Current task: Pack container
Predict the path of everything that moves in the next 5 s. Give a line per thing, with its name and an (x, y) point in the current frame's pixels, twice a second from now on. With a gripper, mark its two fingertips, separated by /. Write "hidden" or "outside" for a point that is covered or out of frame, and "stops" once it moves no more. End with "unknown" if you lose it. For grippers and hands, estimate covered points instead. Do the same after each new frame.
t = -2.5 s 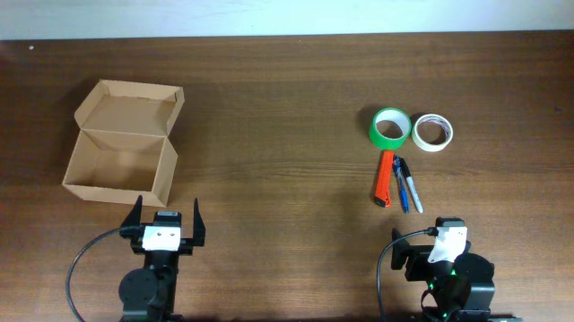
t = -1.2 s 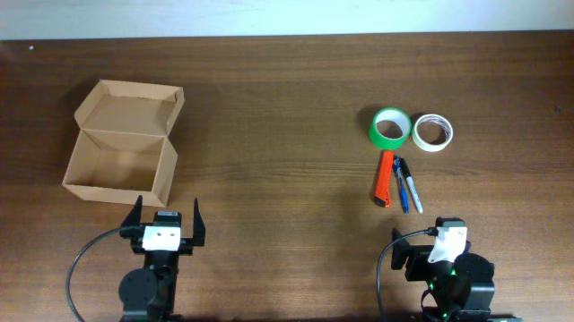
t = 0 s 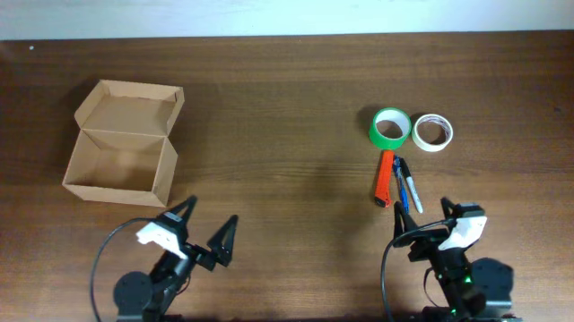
open cardboard box: (124, 143) (124, 143) (125, 143) (126, 144) (127, 144) (130, 127) (204, 82) (281, 110) (302, 122) (301, 128) (292, 127)
robot's left gripper: (195, 197)/(234, 214) (129, 123)/(176, 124) (137, 106)/(164, 101) (142, 152)/(163, 152) (162, 180)/(177, 182) (170, 176)/(171, 176) (250, 116)/(250, 116) (333, 160)/(334, 160) (345, 159)/(345, 159) (334, 164)/(349, 165) (301, 120)/(332, 120)
robot's right gripper: (398, 203)/(441, 199) (421, 119)/(474, 115) (415, 118)/(464, 120) (421, 118)/(472, 122) (422, 118)/(473, 122) (422, 119)/(472, 124) (422, 119)/(472, 125) (422, 123)/(472, 130) stops

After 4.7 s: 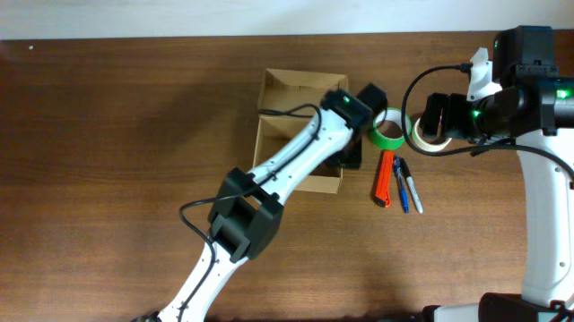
open cardboard box: (300, 131) (291, 128) stops
green tape roll: (390, 128) (390, 128) (390, 128) (390, 128) (390, 128) (390, 128) (389, 124) (376, 117) (320, 122) (274, 141) (265, 146)
robot's left gripper: (321, 162)/(346, 163) (284, 91)/(323, 90) (185, 42)/(241, 39) (76, 59)/(133, 47) (68, 67)/(124, 55) stops
robot's right gripper: (422, 122)/(472, 130) (422, 121)/(473, 129) (461, 126)/(461, 126) (415, 133)/(415, 133) (392, 118)/(414, 129) (395, 125)/(413, 137) (406, 138)/(407, 138) (414, 94)/(415, 94) (337, 116)/(337, 115) (288, 133)/(288, 133) (279, 136)/(279, 136)

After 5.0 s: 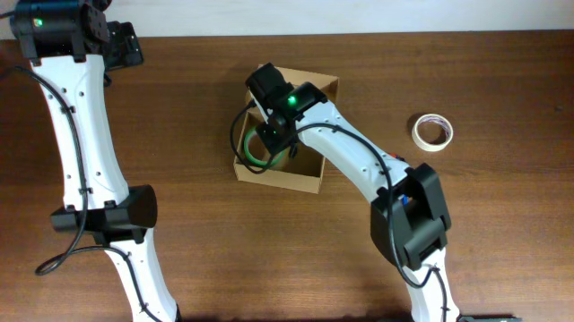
white tape roll: (432, 132) (432, 132) (432, 132) (432, 132) (432, 132) (432, 132) (432, 132) (432, 132) (426, 123) (419, 112) (361, 93)
robot's right gripper: (279, 136)/(279, 136) (283, 135)/(285, 135) (285, 134)/(299, 126) (405, 77)/(437, 68) (478, 133)/(504, 145) (432, 146)/(447, 160) (434, 135)/(447, 152) (438, 134)/(449, 152) (437, 152)/(438, 153) (427, 118)/(427, 118) (355, 73)/(355, 72)

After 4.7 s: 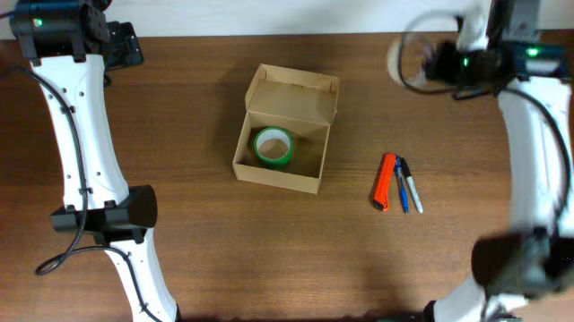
white tape roll: (413, 62) (326, 114) (275, 140) (278, 129) (276, 126) (270, 133) (264, 141) (261, 146) stops
robot's right gripper: (421, 59)/(422, 59) (306, 104)/(306, 103) (294, 149)/(294, 149) (291, 144)/(292, 144) (294, 119)/(294, 119) (279, 140)/(279, 140) (274, 141)/(274, 140) (272, 145)/(283, 139) (267, 109)/(281, 102) (385, 40)/(408, 36) (403, 129)/(426, 133)

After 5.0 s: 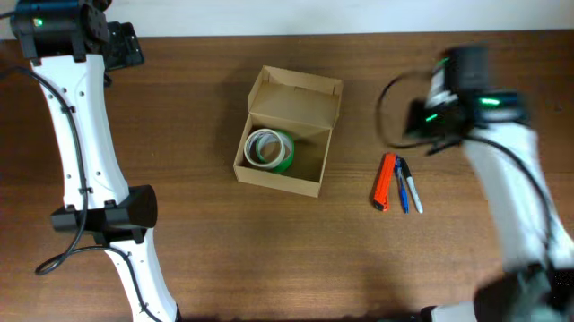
orange utility knife: (384, 182) (384, 182) (384, 182) (383, 148) (371, 89) (298, 134) (287, 157) (283, 159) (280, 161) stops
robot's right gripper: (403, 129)/(426, 133) (376, 163)/(395, 169) (374, 173)/(393, 180) (378, 169)/(381, 170) (368, 61)/(371, 61) (284, 139)/(286, 136) (277, 155)/(278, 153) (274, 162)/(274, 160) (274, 162)/(275, 160) (272, 161)/(273, 159) (267, 163)/(268, 161)

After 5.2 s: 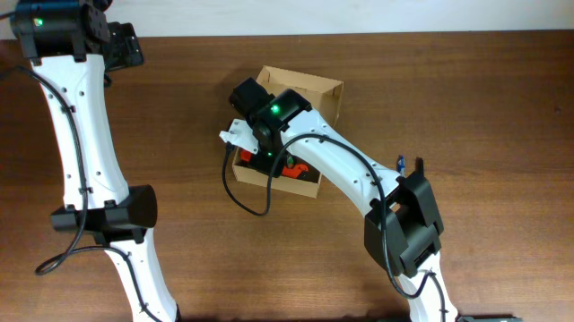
orange utility knife: (274, 164) (277, 172) (279, 180) stops
blue pen: (403, 184) (403, 184) (403, 184) (403, 184) (402, 184) (401, 183) (400, 182) (377, 123) (346, 91) (295, 156) (290, 170)
robot's right gripper: (266, 164)/(267, 162) (266, 176)/(272, 162) (261, 143)/(271, 124) (456, 70)/(492, 63) (413, 161)/(436, 165) (390, 170)/(407, 173) (398, 175)/(399, 175) (386, 109)/(386, 109) (317, 85)/(317, 85) (289, 150)/(290, 150) (272, 164)/(273, 164)

